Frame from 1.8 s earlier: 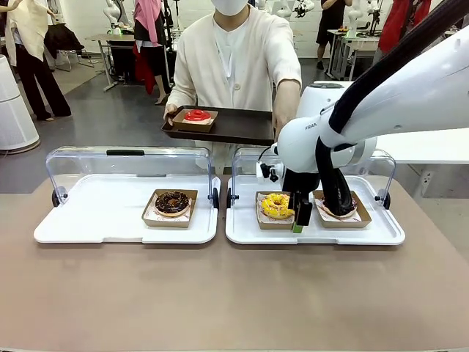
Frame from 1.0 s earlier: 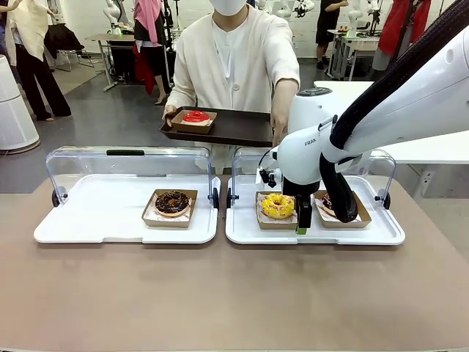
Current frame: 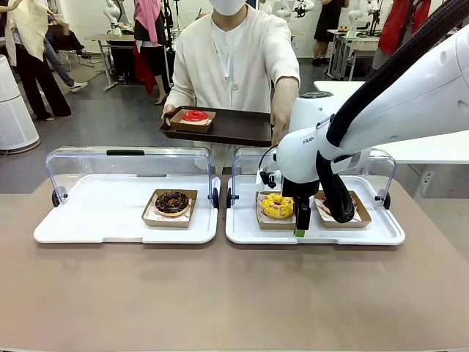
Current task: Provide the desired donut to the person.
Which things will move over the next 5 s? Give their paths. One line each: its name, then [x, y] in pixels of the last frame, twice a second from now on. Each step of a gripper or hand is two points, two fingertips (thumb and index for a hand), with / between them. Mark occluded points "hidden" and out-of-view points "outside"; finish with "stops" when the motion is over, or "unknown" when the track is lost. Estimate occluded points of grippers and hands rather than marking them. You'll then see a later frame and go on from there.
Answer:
yellow donut in paper box: [277, 210] [277, 209] [276, 207] [269, 199] [264, 184] [268, 146] [266, 119] [265, 118] [265, 118] [264, 119] [261, 120]
red donut in paper box: [193, 120] [191, 121] [189, 121] [187, 120] [187, 119] [188, 117] [186, 117] [181, 124] [179, 129] stops
dark serving tray: [218, 127] [217, 127] [215, 127] [213, 126] [213, 125] [216, 123] [216, 123] [216, 131] [216, 135] stops
hand on the left: [172, 111]/[168, 125] [170, 111]/[166, 125] [168, 111]/[164, 125] [166, 110]/[162, 125] [165, 109]/[161, 124] [165, 107]/[161, 122] [160, 106]/[157, 122] [152, 112]/[149, 132] [149, 117]/[147, 136] stops
hand on the right: [272, 125]/[273, 144] [275, 111]/[282, 122] [277, 100]/[289, 105] outside outside [278, 114]/[276, 131] [283, 111]/[282, 128] [293, 121]/[290, 138] [294, 122]/[290, 141] [295, 122]/[290, 143] [295, 118]/[289, 141]
robot's right gripper: [297, 222]/[298, 233] [297, 227]/[297, 229] [296, 227]/[296, 228] [291, 223]/[291, 224] [285, 197]/[285, 197] [291, 152]/[291, 152] [290, 128]/[290, 129] stops

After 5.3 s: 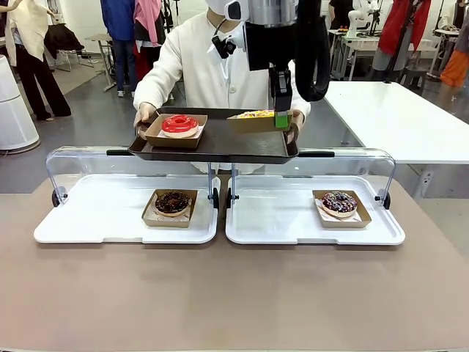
yellow donut in paper box: [259, 120] [254, 115] [253, 117] [254, 124] [255, 131] [254, 134] [253, 132] [253, 129] [267, 120] [291, 111] [328, 103]
red donut in paper box: [177, 130] [178, 128] [178, 127] [177, 127] [177, 128] [176, 130] [175, 128] [175, 126] [198, 118] [232, 112] [284, 110]
dark serving tray: [214, 136] [215, 134] [215, 132] [215, 132] [215, 133] [214, 135] [213, 133] [213, 131] [232, 123] [261, 116] [306, 111]
hand on the left: [145, 118]/[144, 137] [145, 117]/[144, 136] [145, 115]/[144, 135] [144, 115]/[144, 135] [144, 116]/[144, 135] [142, 119]/[143, 138] [141, 118]/[142, 137] [141, 116]/[143, 135] [166, 110]/[167, 126] [203, 107]/[204, 121] [262, 106]/[267, 122]
hand on the right: [295, 115]/[289, 141] [292, 112]/[289, 138] [292, 110]/[288, 136] [291, 110]/[288, 135] [291, 111]/[288, 137] [291, 111]/[287, 137] [288, 113]/[286, 136] [286, 114]/[285, 134] [292, 106]/[294, 123] [305, 100]/[310, 113] outside
robot's right gripper: [281, 125]/[281, 126] [273, 117]/[273, 117] [273, 121]/[274, 121] [274, 125]/[274, 126] [272, 118]/[277, 130] [272, 116]/[277, 129] [272, 114]/[279, 129] [279, 106]/[285, 121] [312, 111]/[319, 128] stops

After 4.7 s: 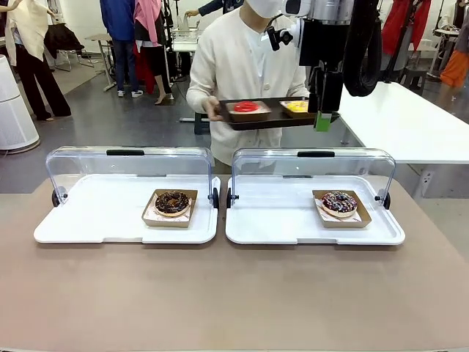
yellow donut in paper box: [301, 109] [347, 100] [350, 97] [360, 98] [381, 103] [393, 107] [396, 111] [398, 115] stops
red donut in paper box: [248, 110] [308, 109] [342, 111] [368, 113] [393, 118] [406, 123] [410, 127] [413, 131] stops
dark serving tray: [276, 114] [327, 109] [346, 108] [365, 108] [387, 113] [399, 117] [402, 121] [405, 124] stops
hand on the left: [218, 106]/[221, 120] [292, 107]/[298, 123] [336, 113]/[340, 124] [367, 118]/[370, 126] [395, 127]/[395, 134] [412, 133]/[410, 140] [418, 135]/[416, 142] [425, 137]/[423, 144] [425, 140]/[423, 147] stops
hand on the right: [313, 98]/[320, 110] outside outside [344, 92]/[352, 94] [357, 95]/[366, 95] [367, 99]/[377, 98] [370, 103]/[379, 102] [373, 107]/[381, 106] stops
robot's right gripper: [314, 113]/[320, 130] [314, 113]/[321, 130] [314, 113]/[321, 130] [315, 114]/[322, 130] [362, 93]/[395, 95] [389, 93]/[404, 101] [390, 100]/[403, 110] [389, 133]/[410, 145] [395, 147]/[413, 165] stops

